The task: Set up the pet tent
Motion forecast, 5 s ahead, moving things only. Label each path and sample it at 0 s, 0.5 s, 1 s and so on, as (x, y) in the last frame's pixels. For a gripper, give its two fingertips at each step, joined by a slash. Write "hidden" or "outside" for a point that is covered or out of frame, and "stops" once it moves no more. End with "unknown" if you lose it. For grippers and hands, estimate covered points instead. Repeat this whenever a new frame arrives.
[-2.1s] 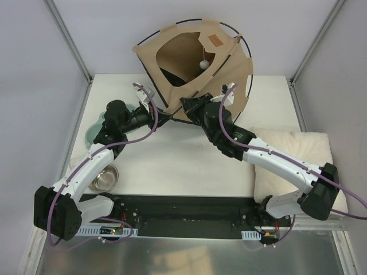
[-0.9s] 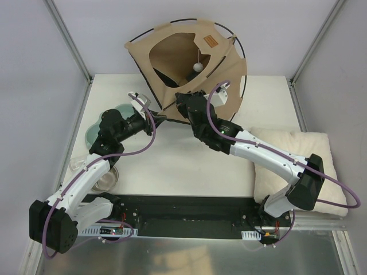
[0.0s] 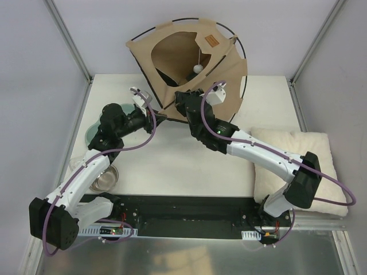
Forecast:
tan fabric pet tent: (192, 68) (194, 68) (199, 71) (203, 83) (210, 93) (214, 103) (213, 106) (211, 106) (208, 103) (202, 100) (195, 109)
robot's left gripper: (166, 115)/(167, 116) (167, 114)/(167, 115) (167, 118)/(171, 121) (151, 109)/(162, 117) (138, 106)/(156, 112) (140, 104)/(157, 109) (141, 102)/(158, 106) (139, 100)/(156, 105) (137, 100)/(154, 105) stops
robot's right gripper: (179, 92)/(180, 92) (178, 92)/(179, 93) (178, 95)/(178, 96) (173, 126)/(178, 125) (187, 138)/(207, 134) (202, 140)/(223, 141) (215, 128)/(236, 130) (216, 100)/(218, 100) (223, 88)/(224, 88) (217, 93)/(218, 92) (208, 105)/(223, 103)

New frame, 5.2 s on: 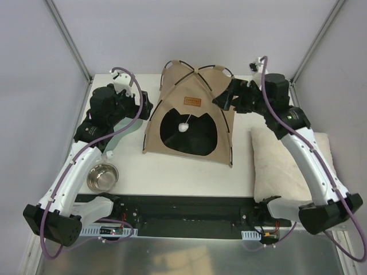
tan fabric pet tent: (192, 113) (192, 113) (194, 106) (197, 98) (198, 95) (198, 95) (198, 95) (198, 94) (198, 93) stops
fluffy white cushion: (296, 171) (296, 171) (296, 171) (296, 171) (295, 170) (282, 158) (254, 137) (238, 138) (231, 144) (223, 142) (206, 137)
robot's left gripper: (132, 98)/(152, 104) (152, 113)/(158, 117) (165, 110)/(169, 112) (153, 104)/(166, 114) (143, 98)/(161, 107) (156, 105)/(170, 114) (149, 103)/(165, 109) (159, 108)/(163, 109) (162, 107)/(162, 107) (163, 106)/(164, 106) (165, 106)/(165, 106)
robot's right gripper: (214, 101)/(229, 102) (212, 134)/(214, 135) (220, 114)/(221, 115) (240, 123)/(258, 133) (256, 150)/(272, 155) (258, 132)/(259, 132) (253, 116)/(254, 116) (240, 116)/(240, 117) (234, 117)/(234, 117) (227, 119)/(228, 120) (211, 119)/(211, 120)

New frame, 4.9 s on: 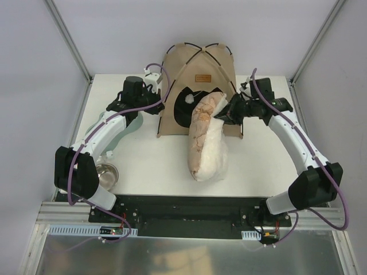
fluffy white cushion: (208, 137) (198, 135) (196, 134) (194, 134) (192, 134) (191, 134) (194, 123) (200, 123) (200, 123) (201, 123) (199, 120)
robot's right gripper: (213, 120)/(213, 120) (192, 117)/(192, 117) (189, 104)/(193, 108) (191, 101)/(206, 112) (203, 111)/(221, 122) (209, 142)/(214, 143) (214, 116)/(215, 116) (211, 111)/(224, 113) (212, 112)/(234, 114) (197, 138)/(208, 137) (203, 129)/(203, 129)

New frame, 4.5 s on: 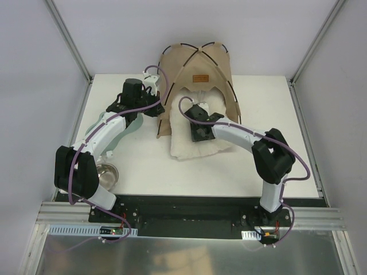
fluffy white cushion: (201, 123) (199, 120) (199, 116) (199, 112) (200, 108) stops
steel bowl: (103, 178) (103, 178) (103, 178) (103, 178) (103, 178) (103, 178) (103, 178) (103, 178) (103, 176) (101, 160) (97, 135)
robot's left gripper: (165, 110)/(165, 110) (165, 110)/(166, 110) (166, 110)/(166, 110) (167, 109)/(167, 110) (164, 107)/(170, 109) (142, 102)/(157, 105) (112, 142)/(127, 135) (111, 169)/(122, 160) (114, 168)/(115, 168) (105, 141)/(106, 140) (104, 125)/(105, 125)
robot's right gripper: (199, 138)/(206, 137) (203, 127)/(203, 127) (202, 103)/(202, 103) (201, 99)/(201, 99) (194, 100)/(208, 101) (198, 104)/(216, 105) (200, 107)/(217, 109) (199, 108)/(216, 110) (206, 105)/(223, 108) (210, 102)/(227, 106) (212, 101)/(229, 105)

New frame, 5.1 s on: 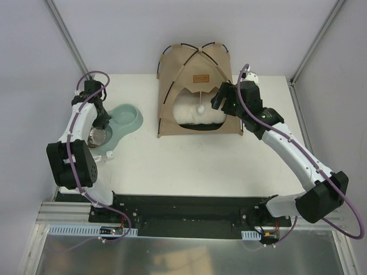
tan fabric pet tent: (198, 91) (198, 91) (198, 91) (198, 91) (198, 91) (198, 91) (198, 91) (198, 91) (202, 92) (207, 96) (209, 97)
fluffy white cushion: (200, 108) (200, 108) (200, 108) (200, 108) (200, 108) (200, 108) (200, 108) (200, 108) (206, 109) (216, 111) (219, 113)
clear plastic bottle: (89, 160) (89, 160) (89, 160) (89, 160) (89, 160) (89, 160) (89, 160) (90, 161) (107, 159) (122, 150) (125, 147)
robot's left gripper: (103, 127)/(104, 126) (106, 127)/(110, 125) (100, 123)/(110, 118) (89, 126)/(106, 115) (84, 144)/(103, 132) (80, 145)/(98, 133) (81, 146)/(99, 134) (81, 147)/(100, 135) (84, 148)/(102, 136) (97, 140)/(115, 126) (98, 132)/(115, 119)
robot's right gripper: (213, 100)/(229, 105) (214, 100)/(230, 105) (200, 104)/(216, 109) (152, 127)/(167, 135) (116, 144)/(129, 152) (109, 148)/(120, 159) (106, 149)/(113, 157) (107, 152)/(111, 156) (124, 150)/(127, 154) (146, 136)/(149, 140) (141, 140)/(145, 143)

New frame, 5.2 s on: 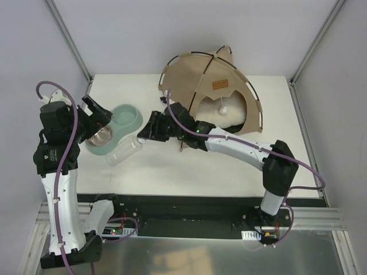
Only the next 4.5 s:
clear plastic bottle: (124, 151) (147, 114) (154, 101) (153, 93) (149, 92) (141, 93) (123, 103) (106, 111) (98, 104) (99, 106)
robot's left gripper: (93, 125)/(111, 112) (108, 104)/(120, 91) (130, 92)/(133, 77) (133, 94)/(135, 80) (138, 95)/(140, 84) (132, 96)/(137, 85) (103, 105)/(118, 96) (88, 107)/(104, 101) (84, 97)/(100, 93) (84, 100)/(100, 96)
robot's right gripper: (139, 135)/(145, 136) (180, 95)/(185, 98) (180, 93)/(182, 97) (182, 83)/(183, 87) (177, 82)/(177, 87) (175, 86)/(177, 98) (184, 94)/(195, 105) (212, 88)/(227, 96) (221, 85)/(237, 94) (224, 84)/(239, 94)

